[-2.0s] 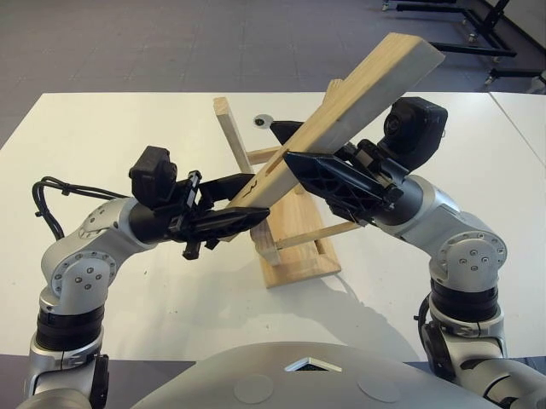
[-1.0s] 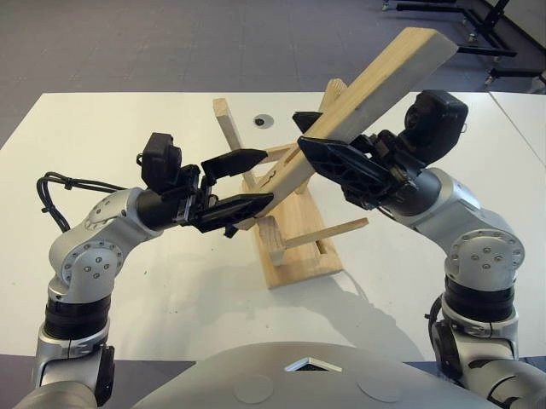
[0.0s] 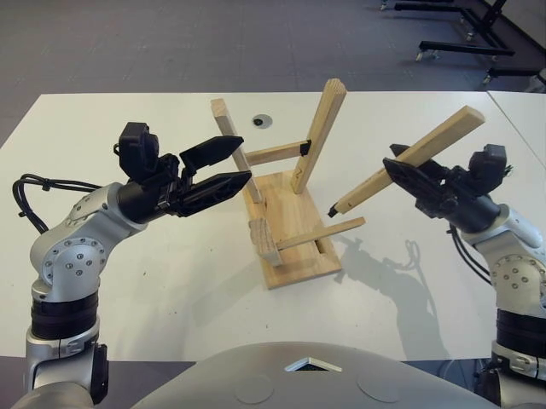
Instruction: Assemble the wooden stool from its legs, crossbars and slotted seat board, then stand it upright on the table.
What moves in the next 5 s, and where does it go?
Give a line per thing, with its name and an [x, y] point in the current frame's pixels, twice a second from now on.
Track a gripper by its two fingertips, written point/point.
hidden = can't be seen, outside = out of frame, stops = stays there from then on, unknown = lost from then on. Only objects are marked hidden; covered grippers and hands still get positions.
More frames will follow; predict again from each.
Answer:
wooden stool leg: [409, 159] [384, 177] [382, 179] [386, 198] [392, 229] [384, 238] [375, 246] [369, 245] [364, 245] [360, 251] [351, 249]
wooden stool assembly: [288, 197] [287, 202] [286, 205] [286, 205] [285, 205] [278, 205] [272, 205] [271, 204] [271, 205] [268, 207] [264, 206]
left gripper: [244, 139]/[253, 174] [241, 141]/[250, 173] [239, 142]/[247, 174] [233, 142]/[241, 173] [226, 136]/[234, 166] [225, 139]/[233, 168] [225, 143]/[232, 171] [224, 147]/[232, 175] [225, 149]/[233, 178] [226, 148]/[235, 176] [229, 152]/[237, 180]
right gripper: [390, 147]/[382, 160] [362, 164]/[355, 181] [362, 165]/[352, 181] [355, 183]/[347, 210] [357, 216]/[357, 245] [346, 224]/[346, 254] [335, 232]/[335, 263] [330, 231]/[328, 262] [326, 231]/[324, 263] [321, 238]/[321, 269] [314, 236]/[313, 267]

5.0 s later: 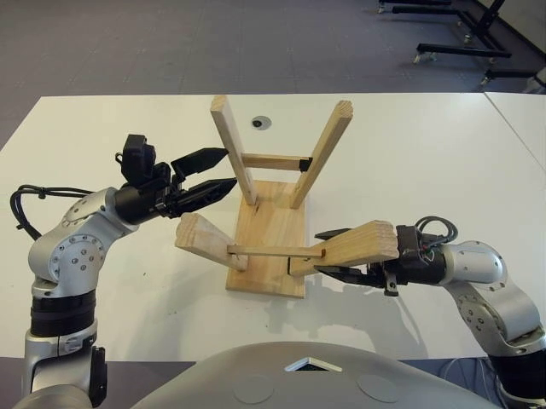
wooden stool leg: [351, 249] [342, 248] [334, 245] [328, 242] [325, 242] [324, 243] [323, 243] [326, 243] [330, 243] stops
wooden stool assembly: [264, 206] [261, 207] [257, 206] [253, 206] [250, 206] [250, 204] [250, 203] [250, 205] stops
left gripper: [229, 152]/[237, 180] [230, 151]/[239, 179] [233, 151]/[242, 179] [235, 152]/[245, 180] [236, 152]/[246, 180] [236, 151]/[245, 180] [234, 151]/[244, 180] [238, 144]/[252, 177] [253, 139]/[264, 184] [268, 151]/[269, 203] [282, 173]/[273, 225]
right gripper: [314, 236]/[313, 267] [308, 237]/[307, 267] [302, 235]/[302, 265] [297, 232]/[297, 262] [302, 230]/[303, 267] [320, 220]/[324, 275] [355, 207]/[359, 274] [384, 132]/[390, 220] [355, 89]/[371, 196] [354, 94]/[363, 199] [379, 100]/[367, 201]

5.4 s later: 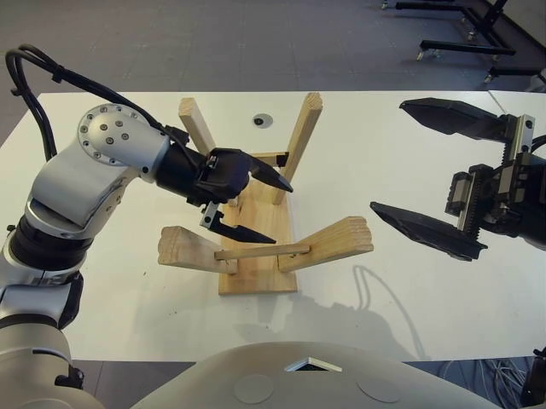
left gripper: [293, 191]/[276, 242] [292, 202]/[274, 249] [291, 207]/[273, 252] [291, 205]/[274, 251] [291, 204]/[275, 250] [291, 205]/[274, 251] [291, 202]/[275, 247] [292, 201]/[276, 246] [291, 203]/[275, 247] [289, 205]/[273, 249] [286, 206]/[270, 250]
right gripper: [399, 106]/[370, 204] [392, 106]/[363, 205] [384, 110]/[357, 213] [381, 118]/[357, 219] [378, 126]/[357, 224] [377, 126]/[356, 226] [374, 128]/[354, 227] [372, 129]/[352, 227] [371, 132]/[351, 228] [369, 133]/[350, 230] [366, 132]/[347, 231]

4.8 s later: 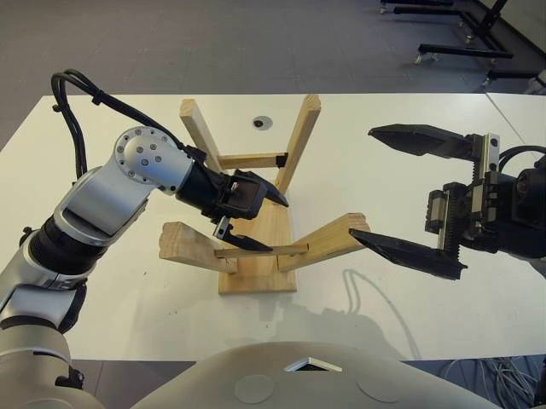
wooden stool leg: [329, 240] [324, 240] [324, 239] [323, 238] [322, 238] [323, 238] [323, 238] [329, 235] [332, 229] [332, 225] [343, 218]
wooden stool assembly: [251, 207] [247, 206] [247, 205] [247, 204] [246, 203] [246, 203] [247, 203] [251, 203] [253, 203] [258, 198] [269, 191]
left gripper: [288, 206]/[272, 250] [282, 206]/[268, 251] [281, 205]/[268, 249] [278, 202]/[268, 245] [263, 184]/[261, 229] [215, 151]/[224, 195] [154, 181]/[160, 222] [173, 186]/[171, 228] [183, 191]/[181, 234] [191, 188]/[188, 230] [205, 189]/[200, 228]
right gripper: [368, 132]/[348, 230] [364, 132]/[346, 233] [367, 130]/[351, 231] [375, 126]/[360, 224] [407, 120]/[393, 205] [432, 128]/[420, 198] [415, 165]/[406, 218] [381, 168]/[374, 222] [365, 161]/[362, 218] [363, 159]/[359, 215] [365, 155]/[361, 213]

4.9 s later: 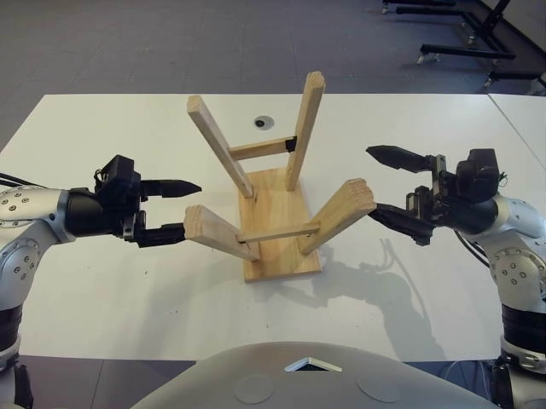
wooden stool leg: [341, 214] [352, 234] [355, 239] [357, 239] [361, 236] [366, 231] [370, 227] [343, 250] [293, 280] [295, 278] [273, 253]
wooden stool assembly: [268, 189] [276, 201] [278, 203] [279, 203] [282, 202] [285, 199] [288, 197] [278, 202] [265, 205] stops
left gripper: [202, 189]/[197, 228] [214, 190]/[210, 228] [172, 143]/[187, 178] [221, 84]/[209, 116] [240, 84]/[227, 111] [244, 98]/[240, 120] [223, 77]/[227, 96] [153, 23]/[172, 31] [125, 35]/[142, 46] [177, 139]/[194, 160] [199, 163]/[217, 188]
right gripper: [366, 149]/[360, 207] [360, 179]/[367, 236] [430, 121]/[411, 164] [382, 49]/[368, 83] [385, 26]/[382, 57] [410, 14]/[416, 43] [436, 33]/[436, 59] [352, 183]/[334, 223] [339, 215]/[326, 261] [358, 208]/[342, 249] [359, 198]/[342, 238]

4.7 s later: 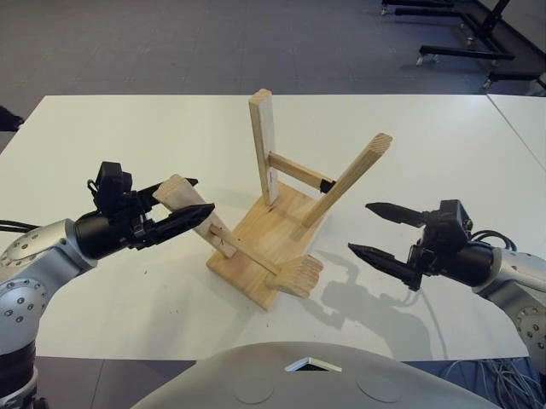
wooden stool leg: [295, 278] [258, 237] [221, 195] [199, 170] [199, 170] [200, 170] [200, 170] [200, 170] [200, 170] [244, 152] [286, 134]
wooden stool assembly: [266, 205] [264, 212] [262, 219] [260, 223] [260, 223] [259, 222] [259, 222] [259, 222] [259, 222] [287, 213] [314, 204]
left gripper: [198, 181]/[215, 205] [199, 151]/[219, 176] [201, 122]/[222, 147] [196, 123]/[217, 151] [184, 172]/[199, 205] [172, 220]/[181, 259] [176, 237]/[185, 279] [184, 246]/[195, 290] [153, 266]/[160, 313] [186, 228]/[198, 271] [239, 186]/[252, 223]
right gripper: [365, 205]/[348, 245] [354, 193]/[339, 234] [343, 181]/[329, 224] [339, 180]/[326, 225] [345, 195]/[333, 241] [351, 210]/[341, 257] [335, 221]/[328, 265] [314, 232]/[311, 271] [303, 235]/[301, 275] [300, 233]/[298, 272] [301, 229]/[299, 267]

